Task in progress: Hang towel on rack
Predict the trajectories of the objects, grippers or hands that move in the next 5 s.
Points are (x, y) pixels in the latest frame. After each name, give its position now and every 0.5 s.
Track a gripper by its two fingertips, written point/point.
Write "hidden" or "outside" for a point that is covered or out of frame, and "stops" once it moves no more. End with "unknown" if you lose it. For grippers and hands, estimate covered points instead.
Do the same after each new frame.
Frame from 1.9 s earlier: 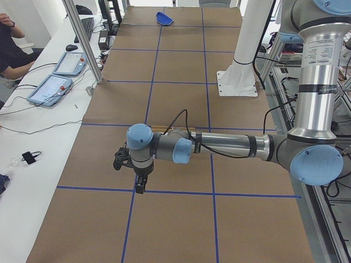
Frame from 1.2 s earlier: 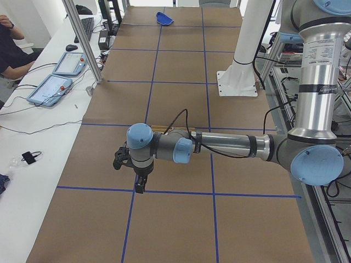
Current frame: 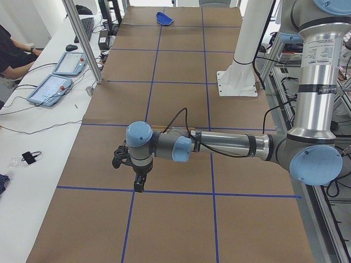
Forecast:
robot's right gripper: (173, 4)/outside (173, 4)/outside (174, 4)/(175, 0) (173, 6)/(174, 2) (170, 10)/(171, 5) (167, 9)/(168, 4) (163, 11)/(165, 6) (163, 13)/(165, 8) (161, 15)/(163, 9) stops

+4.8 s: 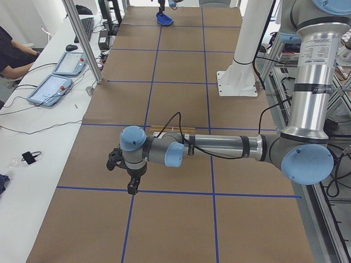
blue towel: (164, 19) (163, 18) (162, 17) (158, 16) (153, 16) (152, 20) (159, 30) (167, 39) (171, 45) (173, 49) (175, 52)
robot's left gripper: (135, 191)/(142, 173) (135, 191)/(142, 173) (133, 189)/(140, 171) (129, 183)/(136, 165) (121, 171)/(127, 154) (118, 147)/(122, 131) (125, 114)/(126, 99) (136, 86)/(136, 73) (152, 71)/(150, 58) (161, 59)/(159, 47) (164, 50)/(161, 37)
robot's right gripper: (163, 16)/(164, 11) (163, 17)/(164, 13) (162, 15)/(162, 15) (155, 9)/(156, 9) (148, 9)/(148, 8) (149, 13)/(148, 13) (158, 23)/(158, 23) (168, 35)/(168, 35) (173, 41)/(173, 41) (176, 45)/(175, 45) (177, 46)/(177, 46)

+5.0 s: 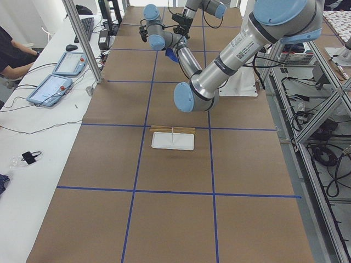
blue towel: (175, 53) (175, 53) (176, 53) (176, 53) (176, 53) (177, 53) (177, 53) (177, 53) (174, 55) (172, 57) (169, 58)
robot's left gripper: (164, 49)/(161, 37) (165, 48)/(163, 36) (166, 46)/(164, 37) (166, 43)/(166, 42) (166, 43)/(166, 43) (166, 47)/(163, 37) (168, 48)/(165, 35) (170, 48)/(167, 36) (170, 45)/(169, 40) (169, 43)/(169, 43) (167, 43)/(167, 42)
robot's right gripper: (177, 46)/(177, 46) (178, 46)/(178, 46) (178, 45)/(178, 45) (178, 45)/(178, 45) (178, 45)/(178, 45) (178, 44)/(178, 44) (178, 44)/(178, 44) (179, 44)/(178, 44) (179, 44)/(178, 44) (181, 41)/(180, 40) (185, 41)/(181, 38)

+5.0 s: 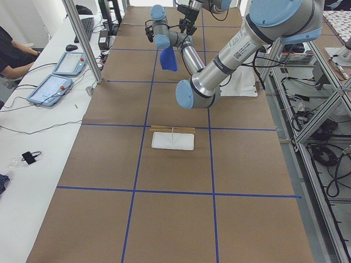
blue towel: (168, 59) (170, 65) (166, 80) (162, 96) (164, 112) (170, 122) (174, 128) stops
robot's left gripper: (166, 43)/(166, 42) (162, 48)/(161, 48) (161, 61)/(160, 60) (159, 74)/(159, 74) (160, 93)/(160, 93) (168, 115)/(168, 115) (173, 134)/(172, 133) (171, 143)/(171, 143) (170, 149)/(167, 143) (166, 164)/(160, 148) (152, 184)/(152, 166)
robot's right gripper: (185, 40)/(181, 37) (187, 34)/(179, 27) (181, 25)/(175, 18) (175, 17)/(173, 12) (173, 13)/(172, 8) (171, 11)/(171, 6) (172, 10)/(172, 6) (172, 10)/(172, 5) (172, 9)/(172, 4) (171, 8)/(172, 3) (174, 7)/(174, 2)

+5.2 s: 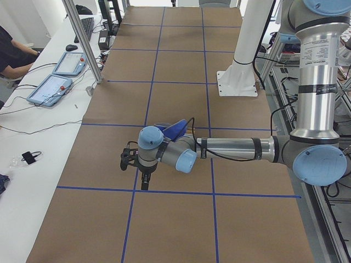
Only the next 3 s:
robot's left gripper: (145, 187)/(148, 169) (140, 196)/(145, 177) (136, 199)/(141, 180) (136, 185)/(140, 167) (138, 183)/(141, 164) (139, 185)/(142, 166) (139, 186)/(142, 167)

